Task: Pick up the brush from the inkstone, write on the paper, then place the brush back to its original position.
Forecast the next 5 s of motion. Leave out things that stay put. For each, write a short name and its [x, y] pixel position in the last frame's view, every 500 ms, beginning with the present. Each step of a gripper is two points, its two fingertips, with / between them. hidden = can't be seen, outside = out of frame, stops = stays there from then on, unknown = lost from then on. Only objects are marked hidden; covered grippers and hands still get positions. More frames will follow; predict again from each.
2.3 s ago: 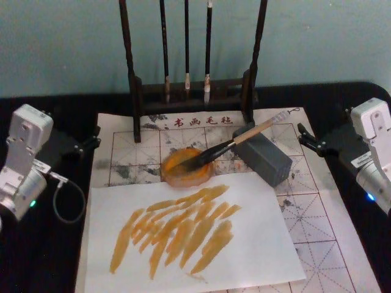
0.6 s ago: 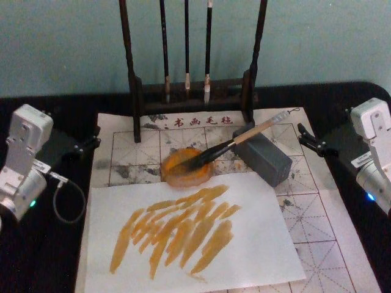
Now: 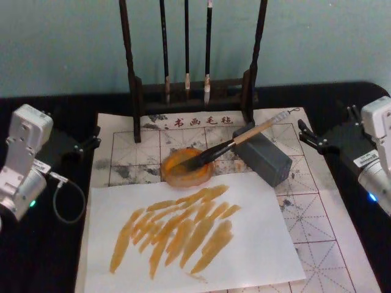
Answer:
robot's right gripper: [301, 121]/[338, 102] [299, 116]/[331, 110] [286, 120]/[307, 127] [276, 113]/[290, 126] [269, 107]/[281, 122] [266, 107]/[276, 123] [265, 107]/[275, 124] [265, 108]/[275, 124] [265, 108]/[275, 124] [265, 108]/[275, 124] [266, 110]/[273, 121]

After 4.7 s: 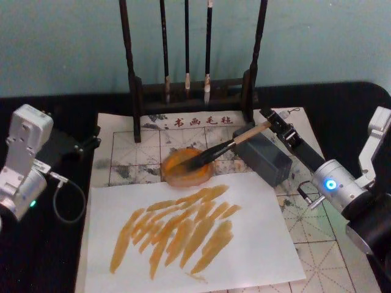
large calligraphy brush: [226, 145] [226, 145] [226, 145] [227, 142] [228, 140] [229, 139] [229, 146] [229, 152] [238, 168] [252, 180] [262, 186]
robot's right gripper: [265, 108]/[274, 123] [267, 112]/[272, 120] [270, 115]/[272, 118] [270, 115]/[272, 118] [271, 114]/[273, 117] [274, 106]/[276, 110] [280, 103]/[281, 106] [273, 110]/[274, 113] [279, 124]/[280, 126] [292, 133]/[293, 135] [297, 140]/[298, 141]

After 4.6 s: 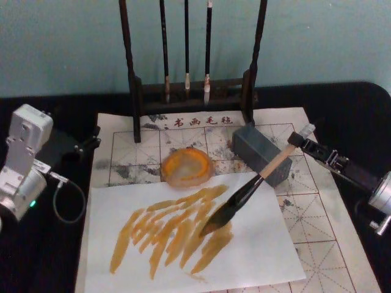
large calligraphy brush: [255, 182] [264, 187] [270, 194] [262, 206] [256, 217] [254, 219] [255, 220] [259, 213] [266, 204] [268, 194] [263, 181]
robot's right gripper: [293, 135]/[294, 136] [300, 140]/[301, 141] [305, 144]/[306, 145] [293, 155]/[293, 155] [285, 162]/[285, 162] [281, 164]/[282, 165] [283, 166]/[283, 166] [287, 161]/[288, 161] [296, 151]/[297, 152] [303, 141]/[304, 141] [306, 130]/[306, 132]

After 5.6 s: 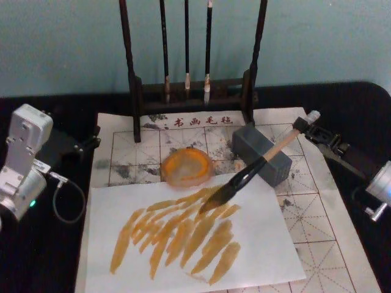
large calligraphy brush: [257, 165] [246, 155] [234, 144] [224, 137] [223, 141] [224, 143] stops
robot's right gripper: [298, 120]/[298, 122] [287, 106]/[288, 109] [272, 101]/[274, 104] [265, 103]/[267, 106] [264, 108]/[266, 111] [265, 112]/[267, 115] [268, 115]/[270, 118] [267, 115]/[269, 118] [266, 114]/[270, 119] [263, 109]/[272, 122] [263, 108]/[273, 124]

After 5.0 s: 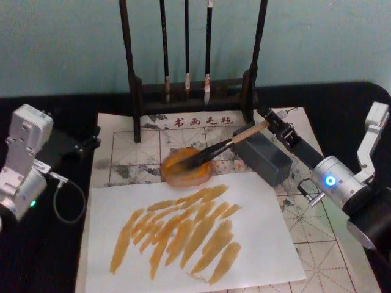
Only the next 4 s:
robot's right gripper: [263, 108]/[273, 124] [272, 103]/[283, 118] [291, 116]/[311, 121] [297, 135]/[324, 132] stops

